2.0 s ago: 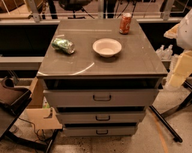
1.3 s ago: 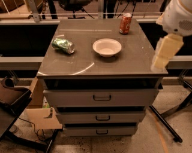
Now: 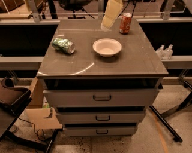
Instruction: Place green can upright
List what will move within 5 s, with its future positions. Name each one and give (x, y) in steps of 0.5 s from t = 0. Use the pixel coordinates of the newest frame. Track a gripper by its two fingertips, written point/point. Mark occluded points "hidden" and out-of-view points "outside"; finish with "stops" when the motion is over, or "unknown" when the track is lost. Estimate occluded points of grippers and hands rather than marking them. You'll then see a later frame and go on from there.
robot gripper: (105, 30)/(112, 0) (94, 35)/(99, 6) (78, 46)/(82, 19) (69, 50)/(73, 25) (62, 51)/(65, 30) (57, 51)/(62, 33) (54, 53)/(62, 35) (54, 54)/(64, 37) (55, 53)/(64, 38) (57, 50)/(64, 39) (59, 48)/(64, 41)

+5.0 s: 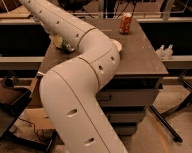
green can: (63, 44) (63, 42) (64, 41) (64, 32) (64, 27) (64, 28) (65, 29) (61, 32) (58, 34) (57, 35) (58, 37)
robot gripper: (59, 48)/(64, 41) (59, 46)/(65, 39) (59, 45)/(65, 38) (59, 36)/(66, 28) (59, 29)/(66, 23) (59, 29)/(65, 23) (59, 30)/(64, 24) (55, 33)/(60, 28) (52, 35)/(59, 30) (51, 36)/(58, 31) (52, 39)/(59, 34)

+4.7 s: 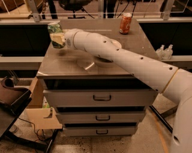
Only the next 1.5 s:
green can: (56, 35) (58, 39) (60, 42) (60, 42)
robot gripper: (51, 37)/(58, 32) (53, 40)/(60, 35) (54, 44)/(62, 38) (54, 43)/(62, 37)

